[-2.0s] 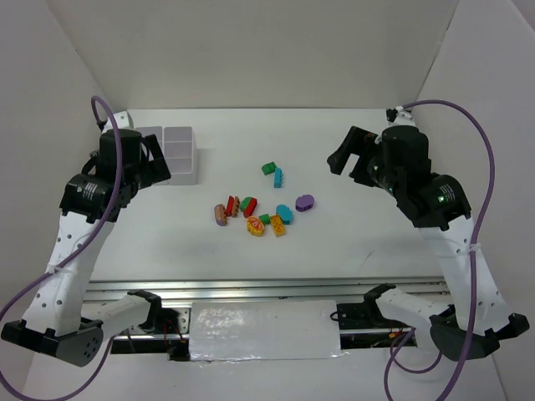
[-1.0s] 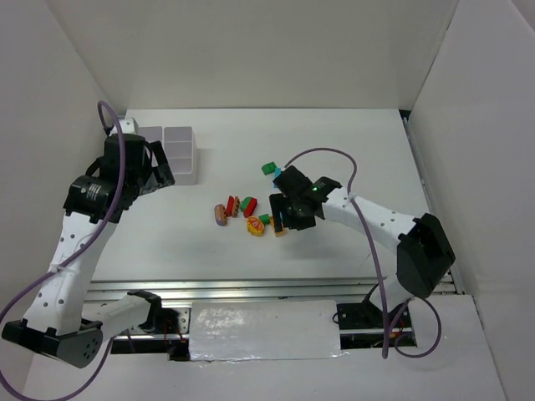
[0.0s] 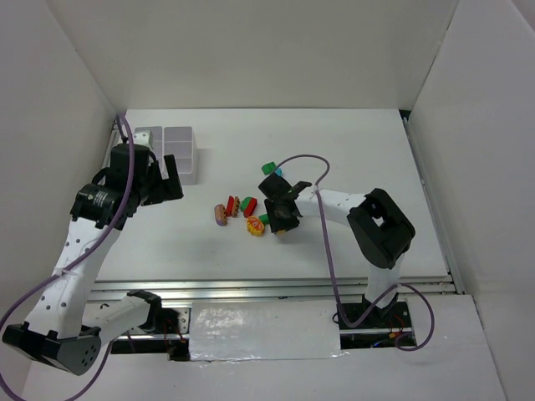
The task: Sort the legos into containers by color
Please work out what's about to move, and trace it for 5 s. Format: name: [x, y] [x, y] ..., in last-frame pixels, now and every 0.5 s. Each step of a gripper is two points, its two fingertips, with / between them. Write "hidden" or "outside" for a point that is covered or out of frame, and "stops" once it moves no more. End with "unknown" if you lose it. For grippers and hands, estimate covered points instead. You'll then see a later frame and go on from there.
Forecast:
yellow rectangular lego brick: [278, 225] [265, 202] [253, 196] [256, 193] [252, 197] [240, 186] [193, 152] hidden hidden hidden hidden
robot's left gripper: [148, 192]/[180, 187] [177, 185]/[205, 181] [245, 184]/[262, 177] [247, 198]/[259, 192] [251, 195]/[261, 190] [247, 183]/[254, 181] [173, 132]/[180, 129] [165, 124]/[171, 120] [160, 119]/[166, 115] [162, 128]/[168, 124] [161, 129]/[167, 125]
robot's right gripper: [276, 232]/[286, 229] [265, 216]/[274, 214] [251, 209]/[260, 206] [256, 204]/[265, 201] [253, 209]/[261, 206] [249, 207]/[273, 199] [277, 201]/[301, 198] [286, 212]/[309, 208] [286, 214]/[310, 209] [284, 214]/[308, 208] [282, 216]/[306, 209]

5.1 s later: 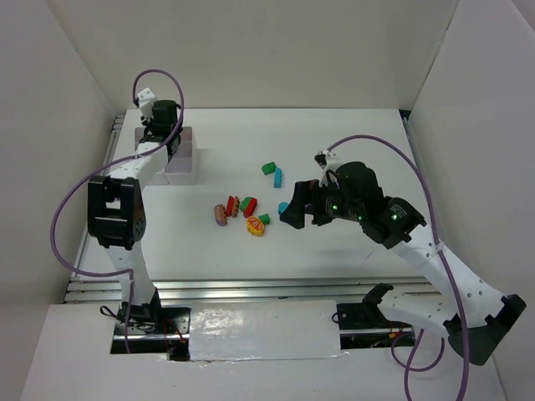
rounded yellow lego with orange pattern: [255, 226] [255, 226] [255, 226] [255, 226] [255, 228] [255, 227] [248, 197] [255, 192] [257, 186] [260, 179] [269, 178]
robot's left gripper: [162, 129]/[168, 125] [157, 133]/[176, 120] [136, 124]/[160, 106] [136, 166]/[164, 152] [138, 170]/[167, 158] [143, 170]/[172, 159] [210, 168]/[232, 159] [237, 173]/[255, 161] [253, 183]/[266, 175] [257, 183]/[269, 176] [261, 172]/[269, 168]
robot's right gripper: [281, 216]/[305, 210] [278, 217]/[302, 210] [258, 226]/[281, 219] [245, 226]/[265, 218] [246, 232]/[262, 225] [250, 236]/[263, 231] [243, 206]/[256, 201] [252, 201]/[265, 196] [251, 196]/[265, 191] [253, 188]/[267, 183] [249, 185]/[275, 177]

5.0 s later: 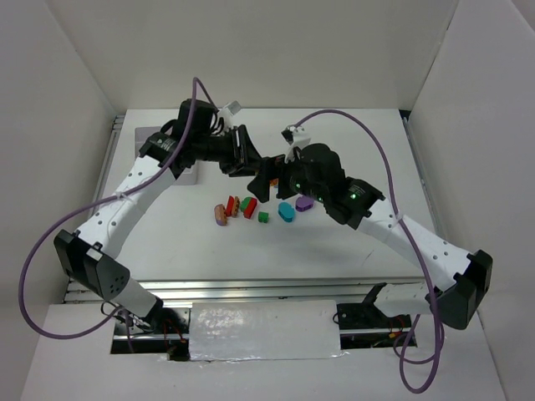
rounded yellow lego with orange pattern: [269, 178] [201, 140] hidden hidden hidden hidden hidden hidden hidden [176, 137] [176, 137]
robot's left gripper: [261, 172]/[269, 168] [195, 135]/[205, 130] [166, 120]/[176, 114] [160, 124]/[169, 119] [164, 129]/[173, 123] [165, 133]/[174, 127] [165, 134]/[174, 127] [163, 136]/[177, 125] [159, 131]/[178, 117] [166, 124]/[181, 117] [167, 126]/[181, 121]
robot's right gripper: [249, 185]/[275, 177] [271, 201]/[296, 193] [282, 211]/[306, 203] [286, 215]/[310, 207] [282, 217]/[306, 208] [281, 216]/[305, 207] [280, 217]/[304, 208] [279, 218]/[303, 208] [277, 217]/[301, 208] stops

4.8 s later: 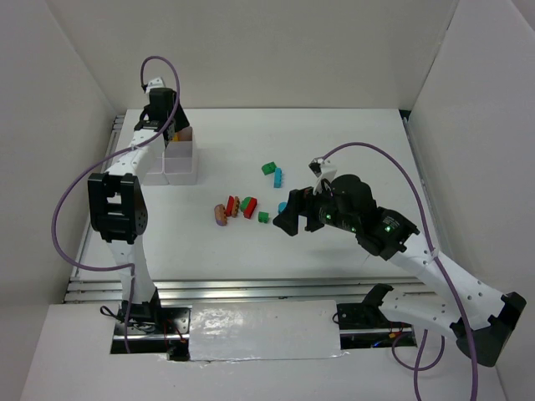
rounded yellow lego with orange pattern: [176, 137] [177, 137] [179, 137] [180, 135] [180, 136] [179, 136] [179, 136] [179, 137] [178, 137] [181, 135] [172, 126]
robot's left gripper: [168, 126]/[182, 120] [165, 131]/[180, 125] [164, 133]/[177, 129] [170, 129]/[175, 128] [168, 135]/[178, 131] [161, 131]/[178, 123] [166, 126]/[183, 120] [173, 134]/[184, 130] [171, 132]/[181, 129] [176, 128]/[186, 126] [171, 122]/[178, 126]
robot's right gripper: [275, 220]/[298, 211] [273, 220]/[297, 211] [271, 222]/[294, 213] [268, 221]/[291, 213] [267, 221]/[290, 213] [264, 222]/[287, 214] stops

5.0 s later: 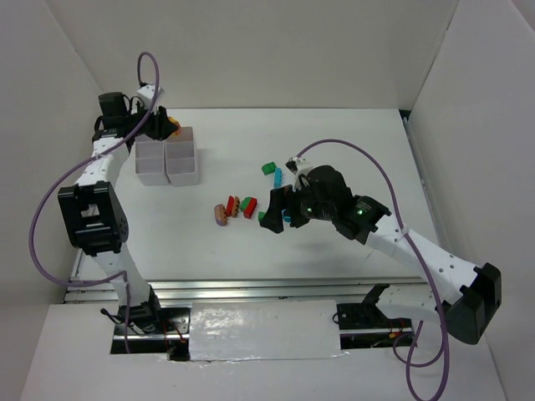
rounded yellow lego with orange pattern: [172, 125] [182, 128] [183, 131] [182, 133] [180, 137] hidden hidden hidden hidden hidden hidden
robot's left gripper: [171, 122]/[178, 126] [181, 124]/[188, 131] [178, 125]/[185, 132] [179, 128]/[186, 135] [174, 128]/[191, 144] [135, 100]/[162, 99] [137, 153]/[159, 137] [150, 176]/[173, 163] [158, 179]/[182, 168] [163, 180]/[188, 171] [164, 180]/[188, 171]
robot's right gripper: [261, 222]/[284, 212] [261, 222]/[284, 212] [262, 224]/[284, 213] [262, 224]/[284, 214] [260, 224]/[282, 213] [257, 216]/[283, 213] [261, 211]/[279, 211] [261, 217]/[278, 218] [255, 218]/[272, 219] [252, 215]/[269, 214] [258, 220]/[269, 219]

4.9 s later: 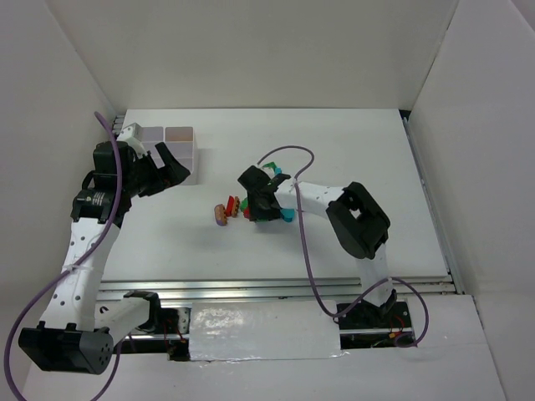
small green square lego: [262, 217] hidden [249, 199] [255, 189] hidden [190, 145] [175, 148] [173, 145] [175, 149] hidden hidden
robot's left gripper: [164, 180]/[188, 171] [174, 180]/[196, 171] [226, 180]/[247, 170] [252, 191]/[268, 184] [261, 188]/[267, 185] [190, 145]/[197, 141] [169, 146]/[175, 143] [168, 145]/[174, 141] [169, 148]/[176, 144] [168, 153]/[181, 145] [161, 130]/[188, 118]
robot's right gripper: [256, 220]/[270, 219] [258, 222]/[268, 220] [247, 205]/[255, 200] [254, 194]/[263, 188] [257, 194]/[269, 186] [269, 214]/[291, 201] [282, 222]/[304, 210] [286, 228]/[308, 214] [287, 228]/[309, 214] [286, 228]/[308, 215] [259, 187]/[288, 188]

